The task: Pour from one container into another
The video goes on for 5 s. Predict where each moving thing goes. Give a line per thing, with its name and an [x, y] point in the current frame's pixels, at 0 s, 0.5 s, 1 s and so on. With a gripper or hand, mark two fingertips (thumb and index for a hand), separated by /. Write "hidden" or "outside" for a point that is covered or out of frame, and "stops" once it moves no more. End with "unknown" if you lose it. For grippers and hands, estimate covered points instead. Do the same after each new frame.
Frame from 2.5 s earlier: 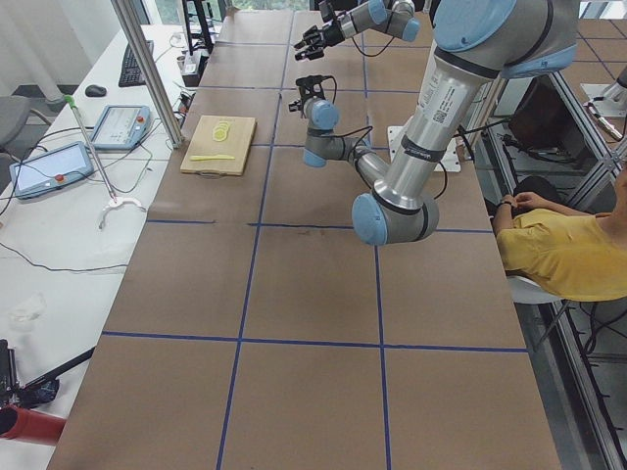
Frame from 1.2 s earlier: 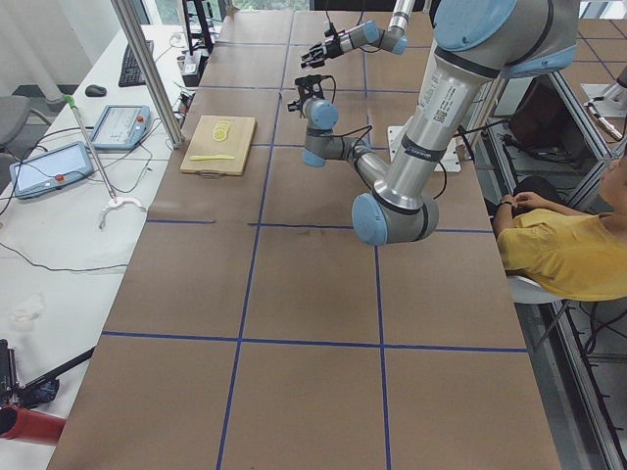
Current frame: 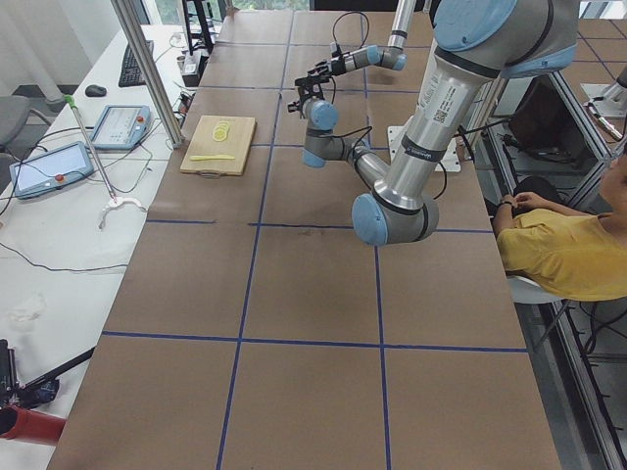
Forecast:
robot's right gripper: [306, 83]/[306, 77] [308, 86]/[308, 79] [308, 86]/[308, 80] [308, 86]/[308, 80] [309, 87]/[308, 79] [309, 87]/[309, 79] [310, 86]/[309, 74] [305, 75]/[304, 64] [288, 63]/[287, 52] [281, 43]/[279, 32] [288, 14]/[285, 3]

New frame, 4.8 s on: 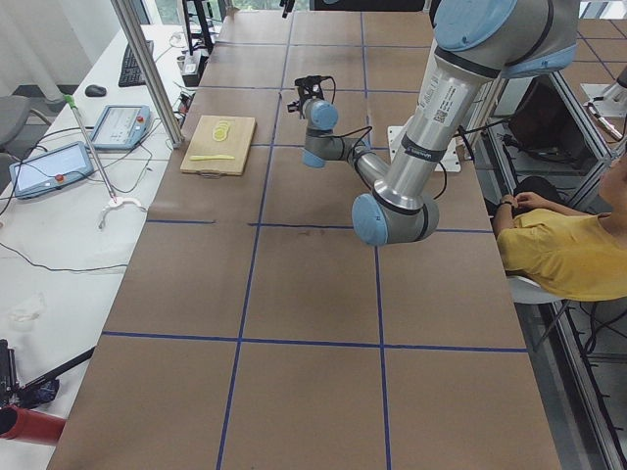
metal jigger: [297, 106] [297, 106] [291, 116] [285, 128] [278, 139] [266, 150] [259, 165] [261, 184] [263, 202] [272, 206] [280, 210]
robot's left gripper: [298, 104]/[303, 103] [298, 105]/[303, 104] [297, 105]/[302, 105] [286, 115]/[291, 114] [279, 138]/[285, 137] [266, 155]/[271, 151] [256, 173]/[259, 168] [255, 192]/[257, 187] [263, 212]/[263, 206] [268, 218]/[267, 213] [269, 221]/[268, 215]
robot's right gripper: [284, 23]/[282, 13] [302, 6]/outside [308, 5]/outside stops

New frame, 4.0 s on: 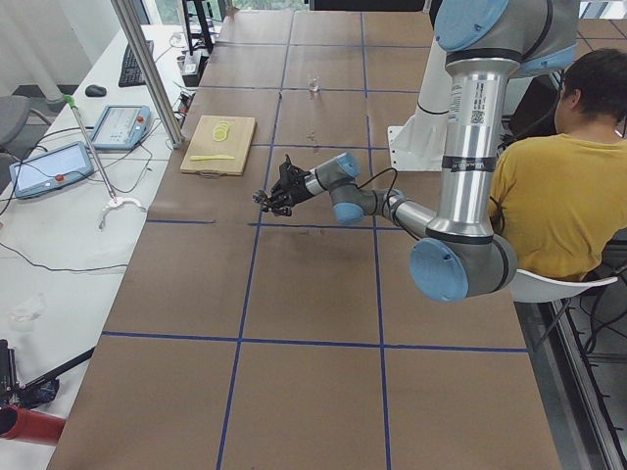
metal jigger: [264, 203] [272, 206] [280, 210] [288, 213] [296, 214] [304, 217] [307, 219] [309, 220] stops
robot's left gripper: [264, 212]/[263, 206] [268, 218]/[267, 213] [269, 221]/[268, 215] [281, 221]/[281, 216] [292, 221]/[292, 216] [299, 223]/[299, 219] [301, 227]/[301, 222] [302, 227]/[302, 222] [302, 230]/[302, 219] [306, 233]/[305, 213] [305, 229]/[305, 208]

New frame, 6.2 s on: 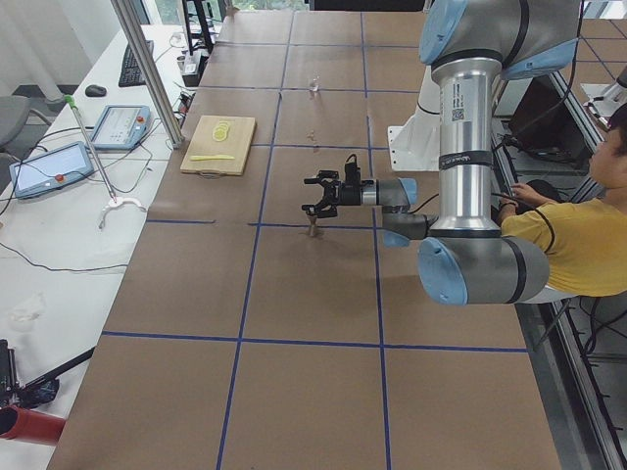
hand on the right: [518, 197]/[511, 187] [544, 183]/[539, 171] [571, 170]/[567, 155] [591, 160]/[588, 143] [592, 160]/[588, 146] [590, 161]/[587, 146] [587, 161]/[586, 147] [586, 162]/[585, 147] outside outside outside
robot's left gripper: [301, 203]/[304, 179] [296, 190]/[305, 168] [292, 185]/[302, 165] [286, 162]/[296, 148] [260, 141]/[274, 132] [215, 155]/[237, 150] [185, 224]/[213, 210] [208, 316]/[228, 287] [244, 338]/[256, 305] [243, 335]/[255, 301] [240, 328]/[254, 295]

